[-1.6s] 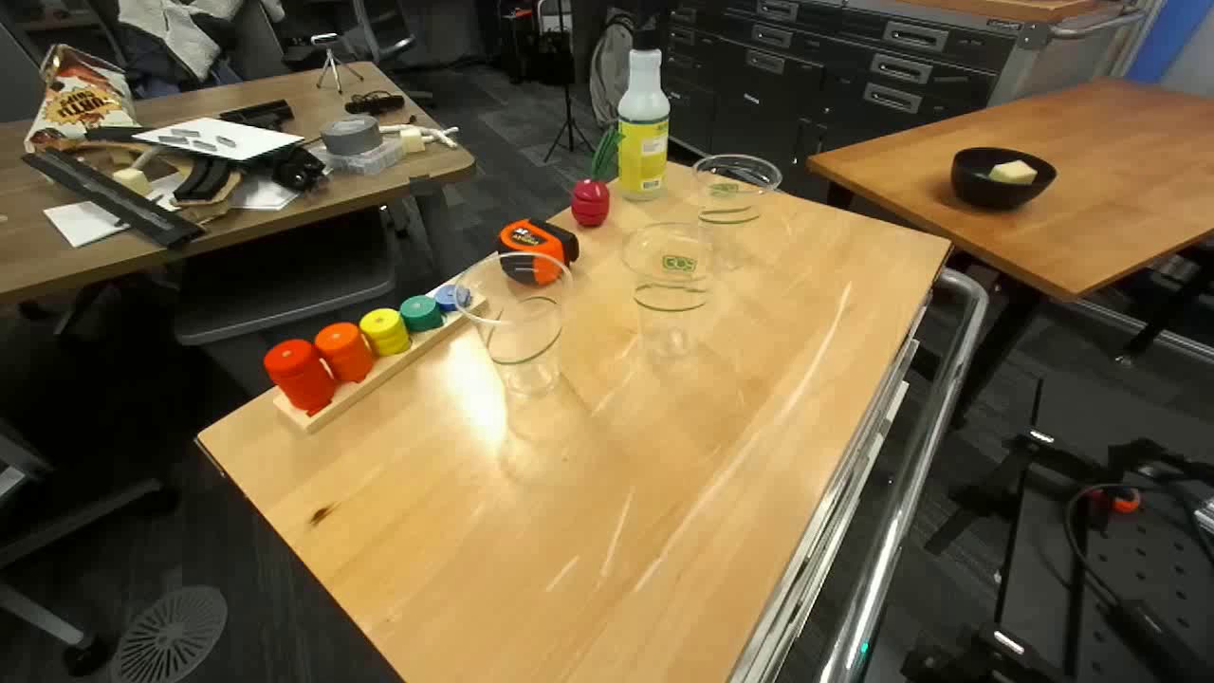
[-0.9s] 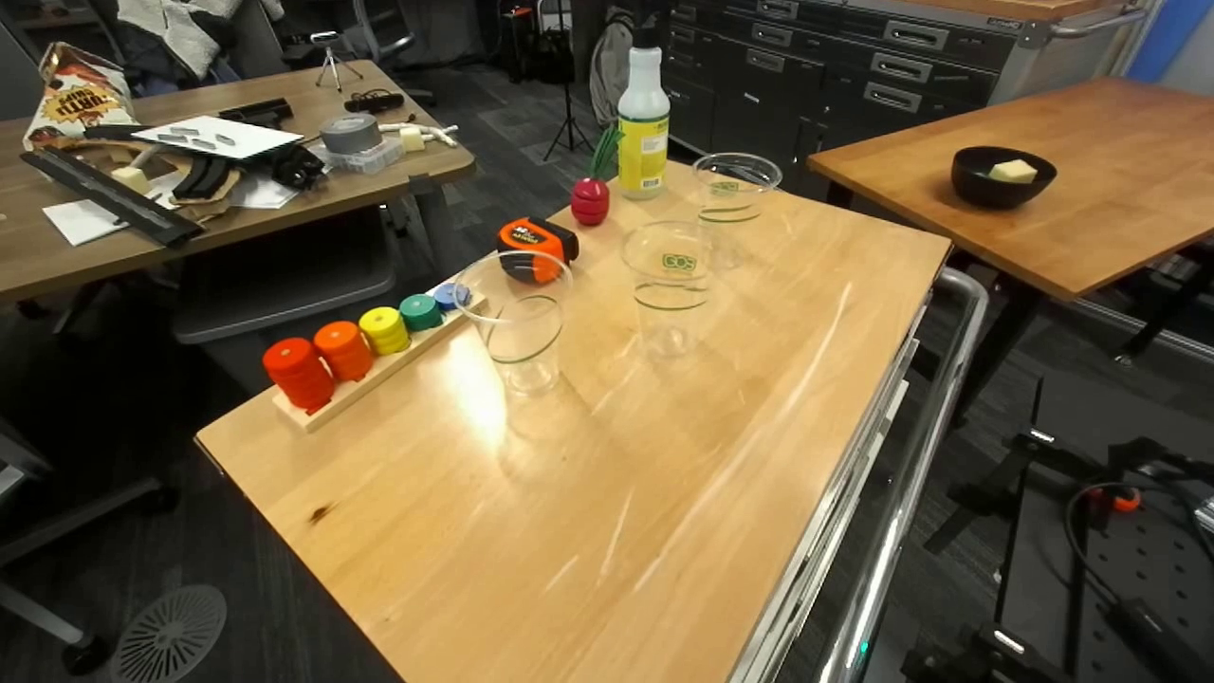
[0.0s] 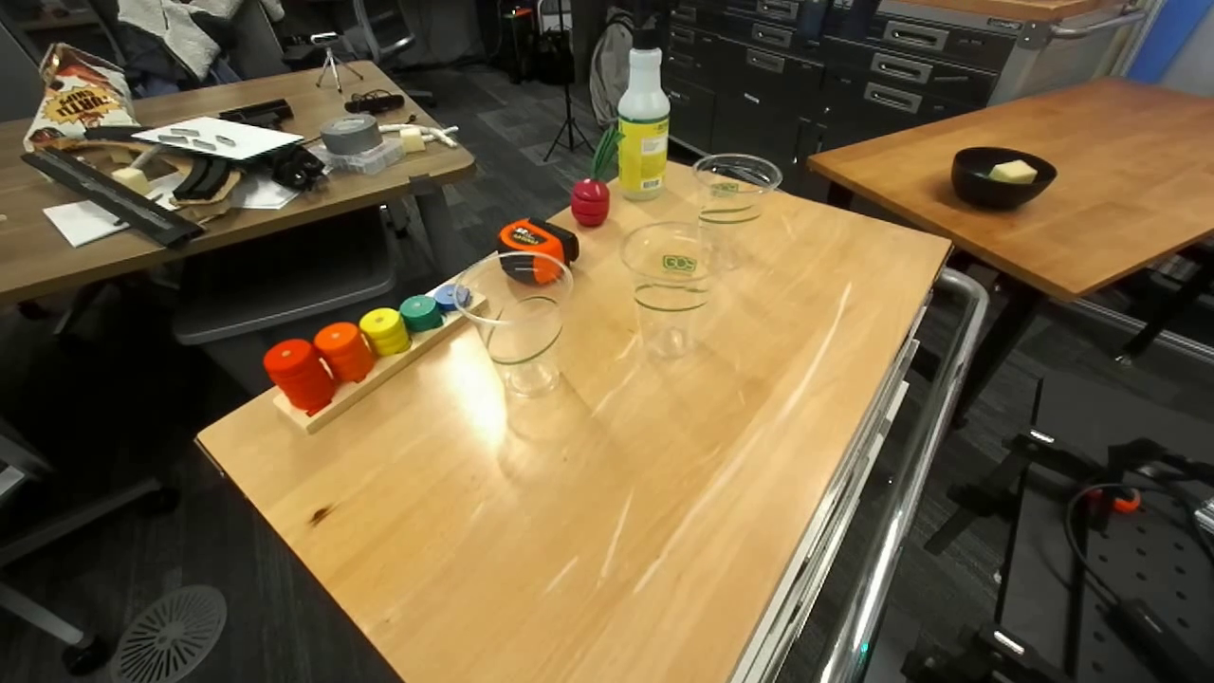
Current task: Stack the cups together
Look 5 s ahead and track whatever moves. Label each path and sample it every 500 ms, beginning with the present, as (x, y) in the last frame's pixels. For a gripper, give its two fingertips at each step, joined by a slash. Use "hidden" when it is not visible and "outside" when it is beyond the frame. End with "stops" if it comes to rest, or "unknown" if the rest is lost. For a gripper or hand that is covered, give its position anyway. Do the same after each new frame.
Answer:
clear plastic cup with green stripe: (730, 211) (730, 211) (730, 211) (730, 211) (730, 211) (727, 207) (718, 164) (706, 110) (690, 91) (701, 141) (711, 183)
gripper: (851, 44)/(810, 46) (830, 89)/(792, 97) (818, 123)/(784, 129) (804, 161)/(774, 171) (772, 165)/(737, 180) (753, 184)/(736, 191) (738, 170)/(736, 171) (737, 95)/(735, 95) (707, 45)/(703, 44) (732, 123)/(729, 122) (738, 160)/(735, 159)

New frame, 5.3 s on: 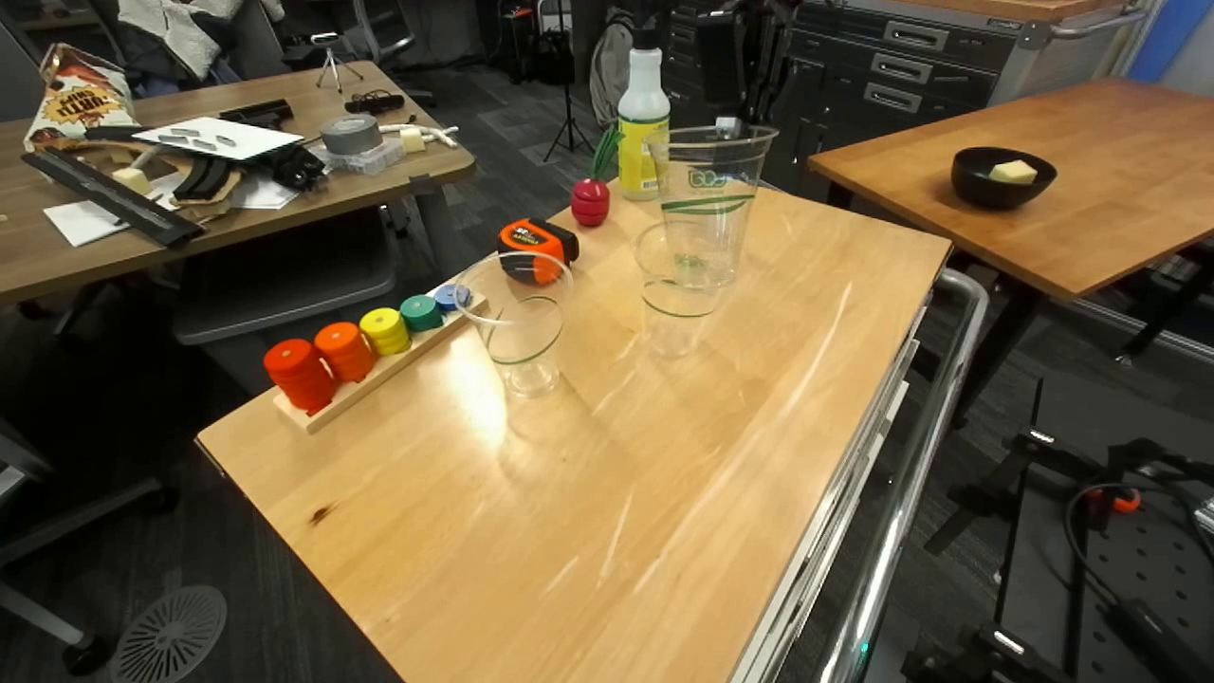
clear plastic cup with green stripe: (708, 203) (681, 244) (669, 279) (666, 280) (665, 280) (667, 279) (669, 277) (663, 272) (659, 226) (595, 152) (551, 174)
clear plastic cup with green stripe: (679, 288) (673, 288) (669, 288) (666, 288) (665, 288) (667, 287) (669, 285) (665, 279) (661, 236) (596, 164) (553, 186)
gripper: (730, 181)/(728, 180) (699, 192)/(697, 192) (698, 187)/(681, 187) (721, 162)/(696, 169) (729, 202)/(705, 220) (714, 219)/(679, 245) (699, 241)/(668, 261) (680, 246)/(675, 249) (700, 212)/(697, 213) (616, 110)/(610, 110) (556, 128)/(549, 127)

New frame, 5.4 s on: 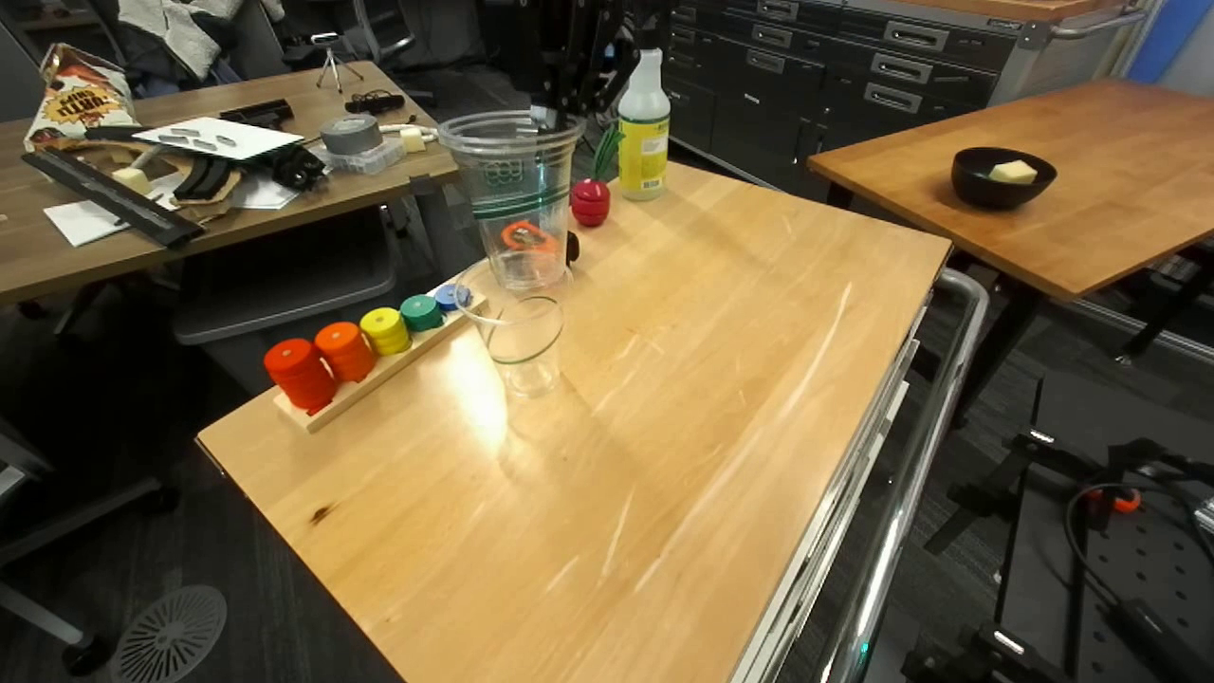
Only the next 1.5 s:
clear plastic cup with green stripe: (516, 192) (522, 233) (528, 274) (533, 307)
clear plastic cup with green stripe: (518, 203) (523, 243) (529, 283) (533, 315)
gripper: (557, 172)/(552, 171) (559, 204)/(554, 204) (556, 239)/(546, 240) (542, 216)/(493, 223)

